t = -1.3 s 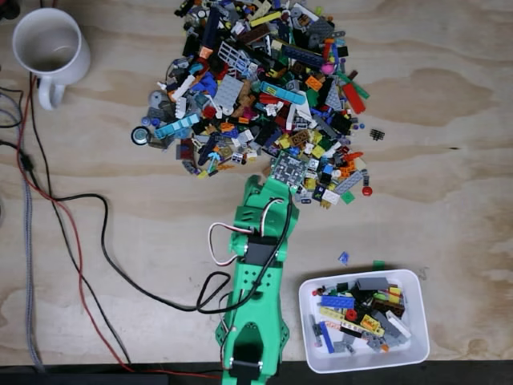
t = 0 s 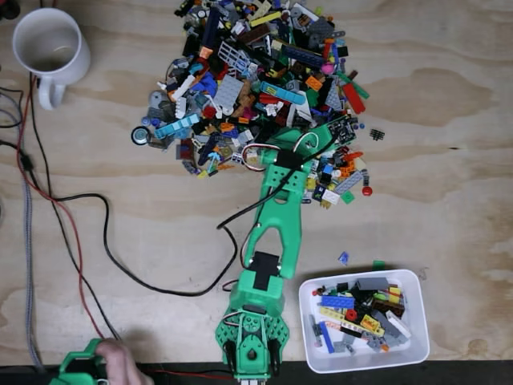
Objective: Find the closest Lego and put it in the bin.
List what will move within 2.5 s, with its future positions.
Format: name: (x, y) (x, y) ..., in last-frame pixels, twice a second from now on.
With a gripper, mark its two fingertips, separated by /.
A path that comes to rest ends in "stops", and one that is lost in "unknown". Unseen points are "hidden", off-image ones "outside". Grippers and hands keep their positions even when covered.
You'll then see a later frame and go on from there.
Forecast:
gripper: (297, 156)/(284, 158) (298, 151)/(291, 152) (294, 174)/(287, 176) (364, 279)/(356, 276) (378, 307)/(365, 302) (330, 206)/(321, 210)

